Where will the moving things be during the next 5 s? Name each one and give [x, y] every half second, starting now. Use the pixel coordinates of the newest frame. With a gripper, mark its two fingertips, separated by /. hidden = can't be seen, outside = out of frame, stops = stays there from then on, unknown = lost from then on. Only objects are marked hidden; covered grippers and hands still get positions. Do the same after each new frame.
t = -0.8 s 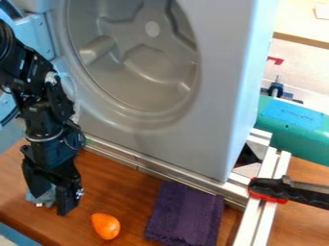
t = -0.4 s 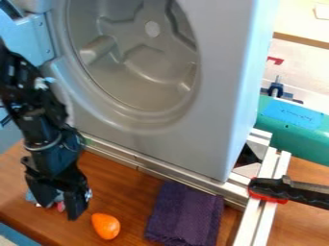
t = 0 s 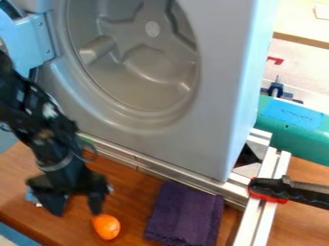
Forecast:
orange toy carrot: [106, 226] [106, 226] [104, 229] [100, 236] [96, 243] [98, 239] [94, 230] [97, 222] hidden hidden hidden
black robot gripper: [58, 215]/[96, 214] [69, 226]/[108, 218] [76, 234]/[113, 222] [76, 240]/[108, 226] [76, 244]/[103, 231] [80, 244]/[105, 232] [79, 235]/[104, 225] [81, 220]/[112, 216] outside outside outside

